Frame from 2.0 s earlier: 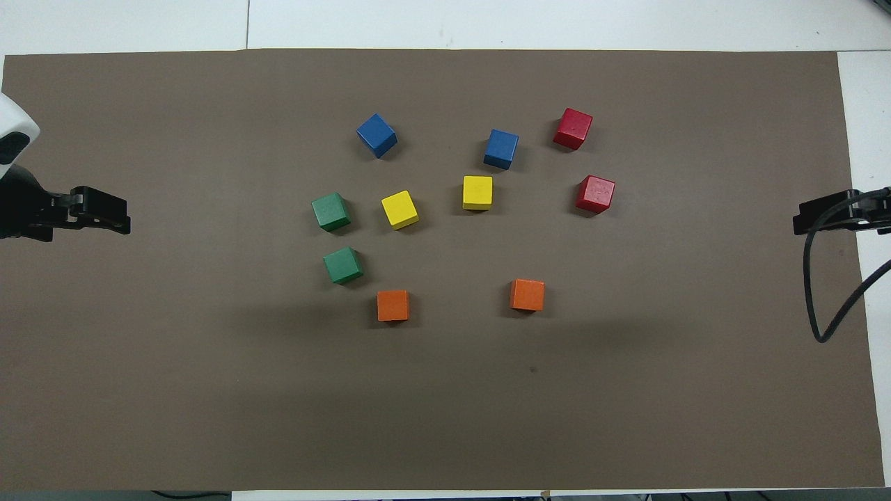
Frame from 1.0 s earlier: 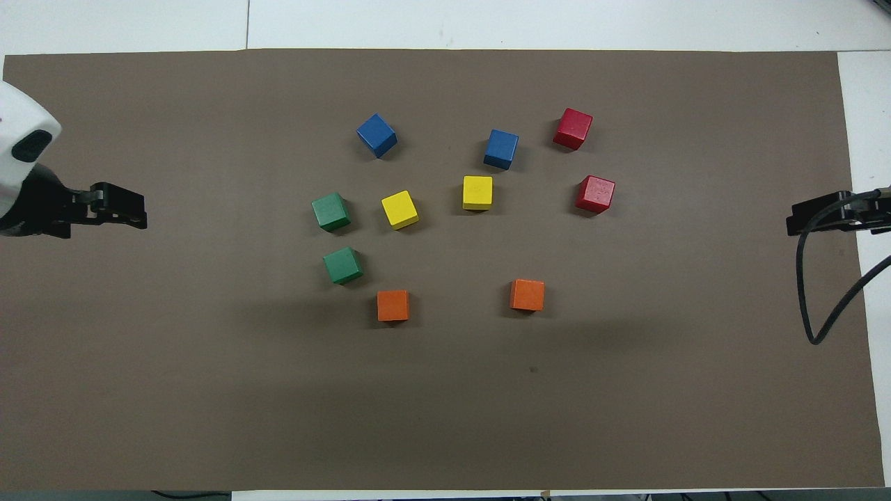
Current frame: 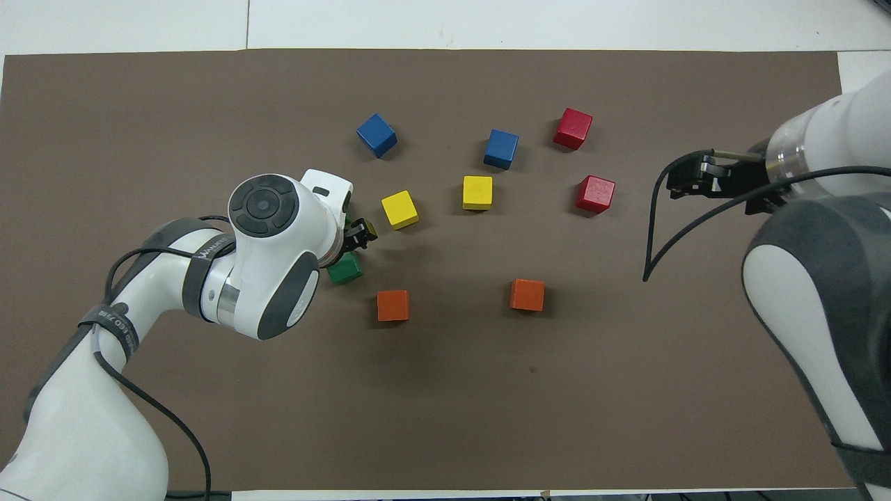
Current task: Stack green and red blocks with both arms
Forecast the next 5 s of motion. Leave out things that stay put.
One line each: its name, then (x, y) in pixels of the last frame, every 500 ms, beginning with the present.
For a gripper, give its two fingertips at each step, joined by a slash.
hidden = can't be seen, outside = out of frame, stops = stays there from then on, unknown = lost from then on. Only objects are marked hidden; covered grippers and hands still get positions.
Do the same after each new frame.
green block: (343, 266) (343, 266) (235, 245) (193, 234) (183, 234) (185, 233) (188, 232) hidden hidden hidden hidden
green block: hidden hidden (331, 212) (331, 212) (331, 212) (331, 212) (331, 212) (331, 212) (331, 212) (330, 212) (264, 212)
red block: (596, 193) (596, 193) (596, 193) (596, 193) (596, 193) (596, 193) (598, 195) (604, 195) (639, 193) (691, 202) (702, 207)
robot's left gripper: (359, 241)/(314, 263) (360, 253)/(322, 271) (267, 240)/(238, 246) (209, 227)/(181, 230) (199, 228)/(171, 230) (202, 227)/(171, 230) (249, 183)/(198, 198) (342, 191)/(297, 212) (348, 196)/(305, 215) (343, 206)/(315, 220) (249, 205)/(219, 214)
robot's right gripper: (746, 205)/(677, 190) (667, 182)/(613, 163) (634, 194)/(585, 174) (629, 197)/(582, 180) (628, 198)/(582, 182) (628, 203)/(582, 188) (618, 205)/(583, 194) (613, 203)/(586, 194) (675, 195)/(645, 191) (707, 207)/(678, 209) (715, 208)/(686, 210)

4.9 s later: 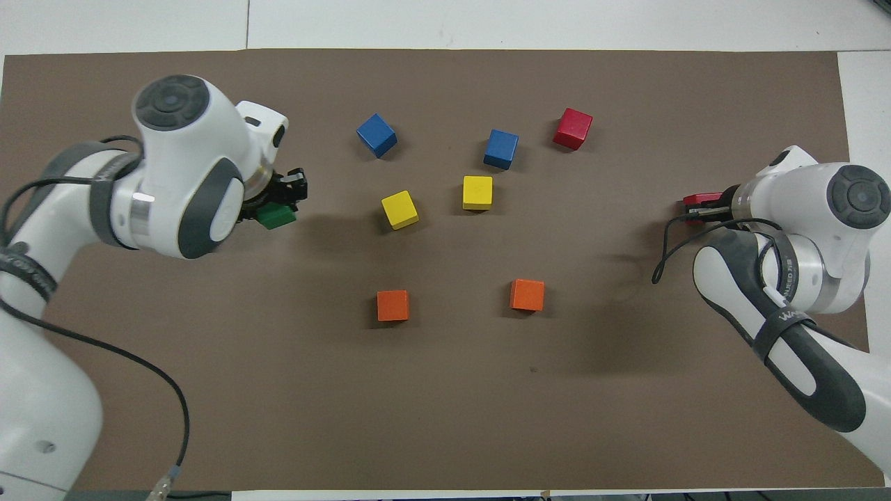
green block: (274, 212) (183, 219) (158, 221) (162, 222) stops
red block: (572, 128) (572, 128) (572, 128) (572, 128) (572, 128) hidden hidden hidden hidden hidden (682, 150)
robot's left gripper: (273, 204)/(243, 214) (178, 222)/(147, 223) (174, 219)/(144, 219) (177, 223)/(147, 226) (184, 220)/(155, 224) (186, 222)/(156, 226) (174, 220)/(119, 225) (133, 236)/(68, 241) (133, 259)/(65, 261) stops
robot's right gripper: (715, 209)/(687, 211) (713, 206)/(685, 208) (738, 189)/(687, 193) (702, 160)/(646, 155) (642, 130)/(590, 117) (602, 114)/(554, 100) (602, 115)/(555, 101) (600, 118)/(554, 105) (592, 125)/(552, 114) (588, 126)/(562, 119) (695, 138)/(664, 136)

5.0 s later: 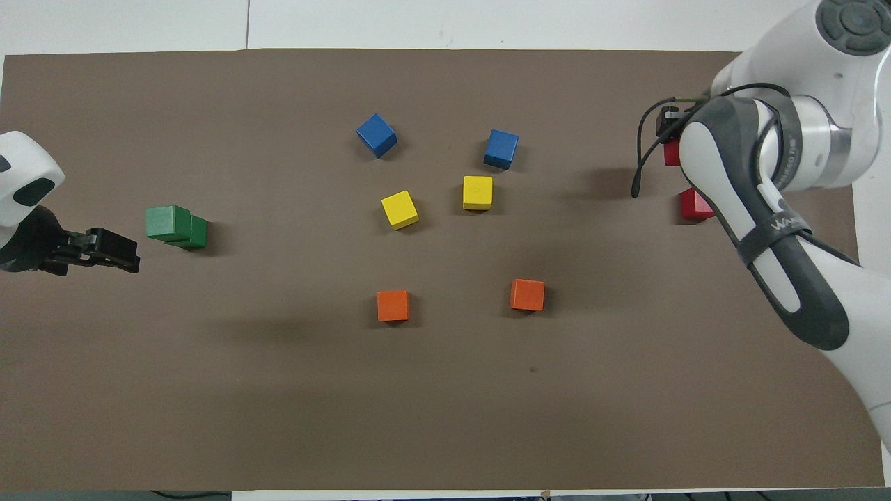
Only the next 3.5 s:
red block: (682, 150) (714, 189) stops
robot's left gripper: (130, 263)/(62, 266) (126, 241)/(57, 245) (115, 228)/(46, 236) stops
robot's right gripper: (696, 139)/(665, 137) (724, 184)/(694, 183) (725, 187)/(696, 185) (739, 183)/(689, 181) (765, 175)/(709, 173) (868, 204)/(792, 200) (875, 219)/(797, 217) (884, 223)/(805, 220)

